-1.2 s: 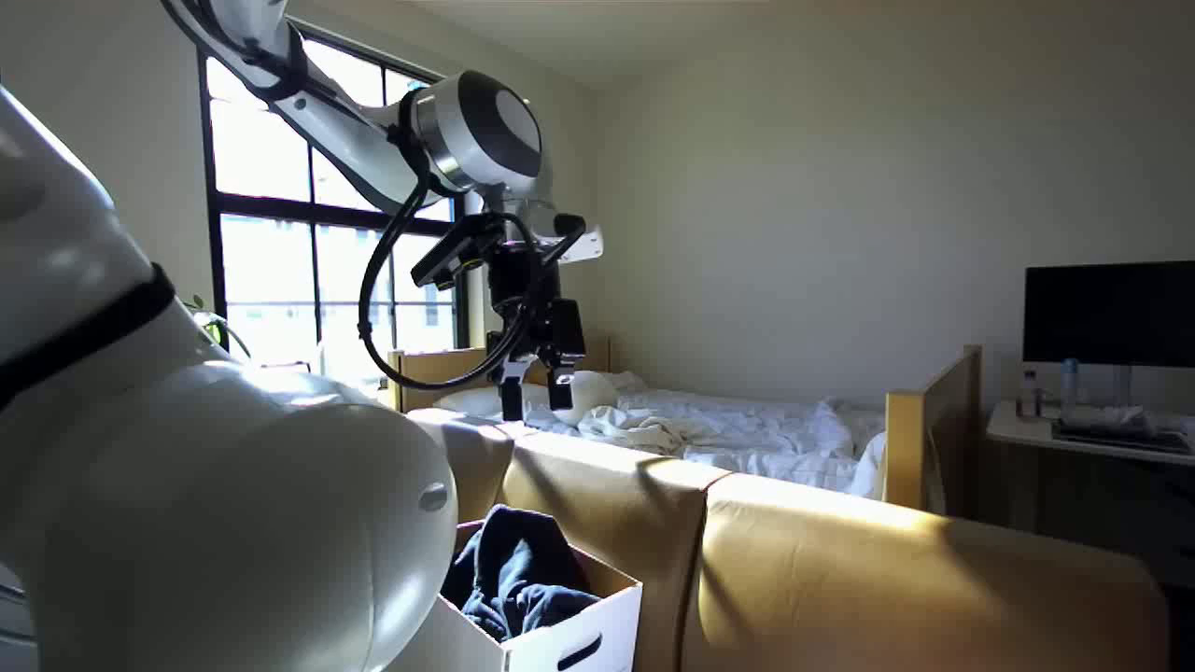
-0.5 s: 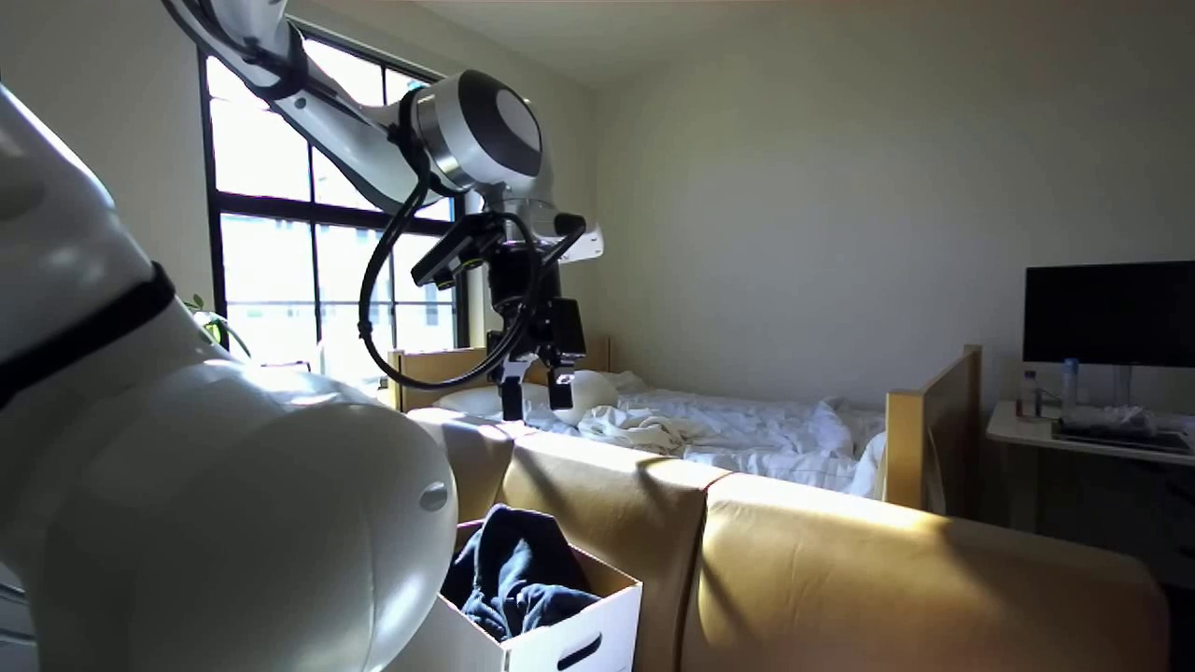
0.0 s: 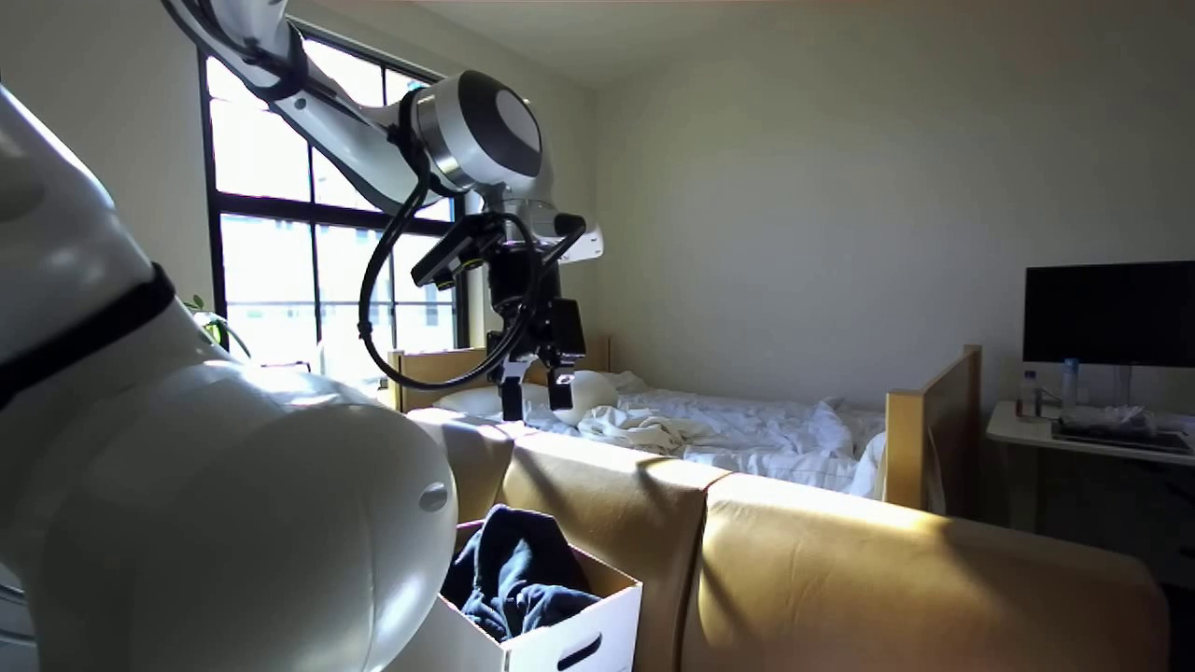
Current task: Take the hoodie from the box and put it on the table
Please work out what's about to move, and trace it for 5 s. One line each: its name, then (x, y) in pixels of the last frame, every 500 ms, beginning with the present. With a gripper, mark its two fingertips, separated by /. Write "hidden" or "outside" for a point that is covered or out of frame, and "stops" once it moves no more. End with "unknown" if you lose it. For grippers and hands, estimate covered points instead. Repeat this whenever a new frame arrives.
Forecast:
dark navy hoodie: (521, 582) (521, 582) (521, 582) (521, 582) (521, 582) (521, 582) (521, 582) (522, 588) (522, 579) (522, 562) (521, 545)
gripper: (562, 409)/(518, 421) (568, 401)/(518, 412) (544, 411)/(496, 410) (482, 477)/(440, 468) (503, 464)/(462, 458) (526, 495)/(487, 487) (518, 544)/(482, 533) (514, 574)/(486, 568) (480, 571)/(471, 568) (488, 509)/(484, 507) (507, 423)/(503, 422)

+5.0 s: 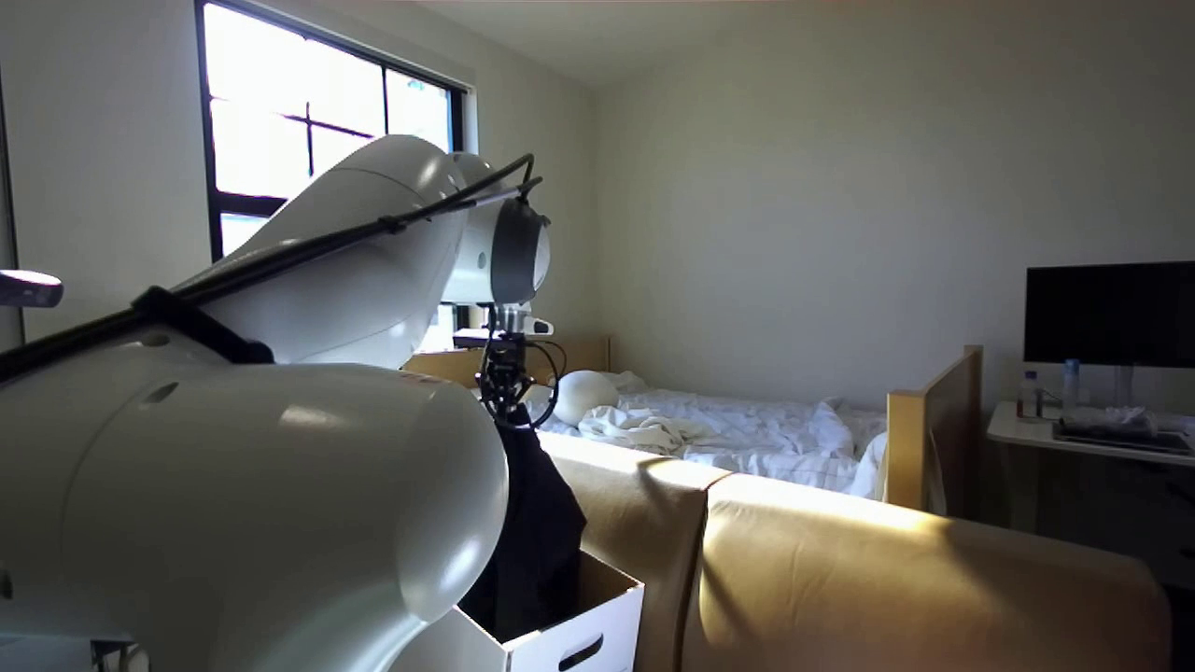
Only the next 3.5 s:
dark navy hoodie: (521, 545) (566, 485) (611, 430) (663, 418) (762, 451) (927, 581) (835, 668) (835, 668)
gripper: (507, 423)/(503, 422) (555, 345)/(552, 344) (607, 288)/(605, 288) (662, 244)/(661, 245) (759, 221)/(760, 223) (811, 262)/(809, 260) (636, 272)/(631, 266) (507, 361)/(496, 349)

